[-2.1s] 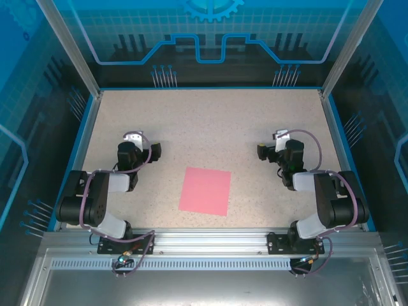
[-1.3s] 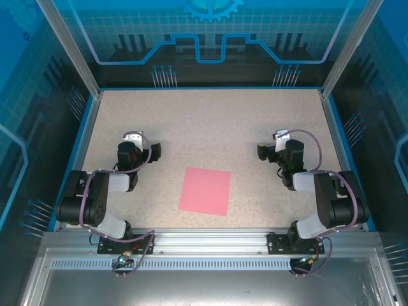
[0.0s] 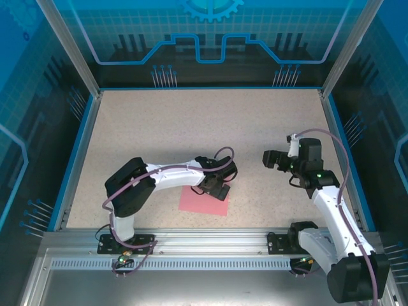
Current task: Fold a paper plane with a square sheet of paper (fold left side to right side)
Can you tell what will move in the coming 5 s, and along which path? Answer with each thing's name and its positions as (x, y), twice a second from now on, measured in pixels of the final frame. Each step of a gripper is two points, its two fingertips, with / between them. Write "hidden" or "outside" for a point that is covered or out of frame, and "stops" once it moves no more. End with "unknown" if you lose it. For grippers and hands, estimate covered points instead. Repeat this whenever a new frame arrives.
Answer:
pink sheet of paper: (205, 191) (206, 186) (208, 171) (208, 168) (208, 168) (208, 168) (208, 160) (208, 152) (210, 146) (207, 150) (209, 153)
robot's left gripper: (199, 183)/(219, 193) (200, 182)/(220, 191) (205, 161)/(224, 169) (195, 160)/(215, 163) (190, 172)/(206, 171) (190, 179)/(201, 178) (189, 178)/(200, 177) (176, 155)/(188, 151) (176, 145)/(186, 147) (185, 143)/(189, 147) (189, 146)/(190, 146)
robot's right gripper: (267, 155)/(288, 157) (266, 158)/(287, 160) (265, 160)/(286, 163) (243, 161)/(264, 162) (220, 157)/(240, 156) (213, 162)/(234, 160) (208, 167)/(219, 166) (208, 163)/(211, 163) (214, 154)/(216, 152) (214, 158)/(214, 156) (219, 152)/(225, 148)

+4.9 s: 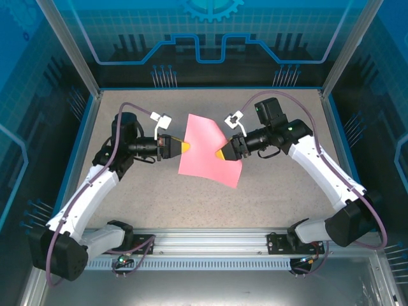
pink sheet of paper: (208, 150) (210, 162) (205, 171) (209, 171) (212, 170) (213, 170) stops
robot's left gripper: (189, 146)/(189, 146) (189, 167)/(189, 167) (186, 169)/(186, 169) (193, 168)/(200, 165) (205, 168)/(211, 166) (208, 167)/(212, 165) (207, 168)/(211, 166) (201, 169)/(210, 166) (205, 172)/(214, 170) stops
robot's right gripper: (217, 155)/(219, 152) (232, 154)/(246, 151) (223, 172)/(226, 172) (220, 175)/(223, 175) (222, 167)/(230, 168) (213, 162)/(220, 165) (216, 166)/(216, 166) (224, 169)/(224, 169) (226, 170)/(226, 170) (230, 163)/(237, 164) (240, 164)/(249, 166)

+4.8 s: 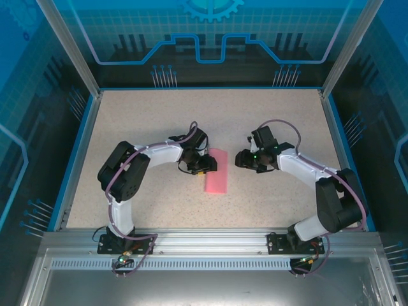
robot's right gripper: (238, 163)/(247, 165) (241, 164)/(250, 166) (241, 164)/(250, 166) (239, 164)/(248, 166) (235, 168)/(243, 170) (234, 168)/(242, 170) (234, 168)/(242, 170) (234, 168)/(242, 170) (234, 169)/(242, 171) (233, 169)/(241, 171) (230, 172)/(233, 172)

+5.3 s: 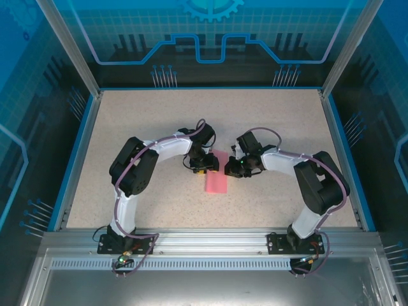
robot's left gripper: (205, 174)/(215, 173) (205, 174)/(215, 173) (205, 174)/(215, 173) (206, 174)/(216, 173) (204, 170)/(216, 169) (216, 171)/(220, 170) (210, 177)/(214, 176) (202, 174)/(206, 173) (209, 172)/(212, 171) (212, 176)/(216, 176) (212, 176)/(216, 176)
robot's right gripper: (225, 174)/(226, 174) (226, 173)/(226, 173) (224, 174)/(225, 174) (225, 175)/(226, 176) (225, 176)/(226, 176) (225, 175)/(226, 176) (225, 176)/(226, 176) (225, 176)/(226, 176) (225, 176)/(226, 176) (225, 175)/(225, 175) (218, 160)/(218, 160)

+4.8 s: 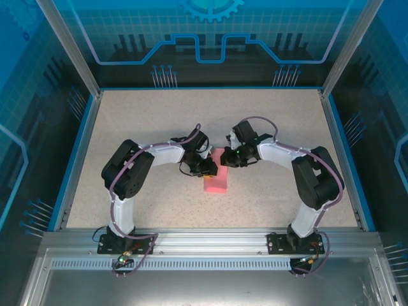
robot's left gripper: (212, 176)/(216, 176) (212, 177)/(216, 176) (208, 184)/(212, 184) (206, 192)/(209, 192) (203, 186)/(209, 186) (209, 180)/(214, 180) (210, 182)/(214, 181) (210, 182)/(215, 181) (213, 173)/(217, 173) (210, 172)/(215, 172) (210, 166)/(214, 165)
robot's right gripper: (222, 164)/(222, 164) (219, 164)/(219, 164) (218, 164)/(219, 164) (218, 165)/(218, 165) (218, 165)/(218, 165) (217, 165)/(218, 165) (219, 156)/(224, 157) (224, 189)/(224, 189) stops

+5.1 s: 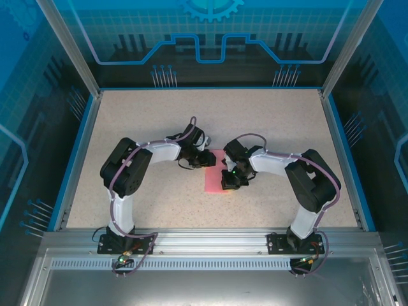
robot's left gripper: (209, 165)/(214, 164) (213, 158)/(217, 157) (213, 151)/(218, 150) (214, 146)/(219, 145) (199, 141)/(205, 139) (207, 169)/(213, 168) (213, 179)/(219, 177) (212, 180)/(218, 179) (212, 180)/(218, 179) (208, 178)/(216, 177) (208, 185)/(219, 189)
robot's right gripper: (225, 190)/(225, 190) (225, 188)/(225, 188) (225, 188)/(225, 188) (225, 188)/(225, 188) (231, 190)/(232, 189) (236, 176)/(245, 178) (235, 177)/(244, 180) (234, 180)/(242, 183) (229, 182)/(235, 185) (227, 180)/(232, 183) (224, 167)/(229, 170)

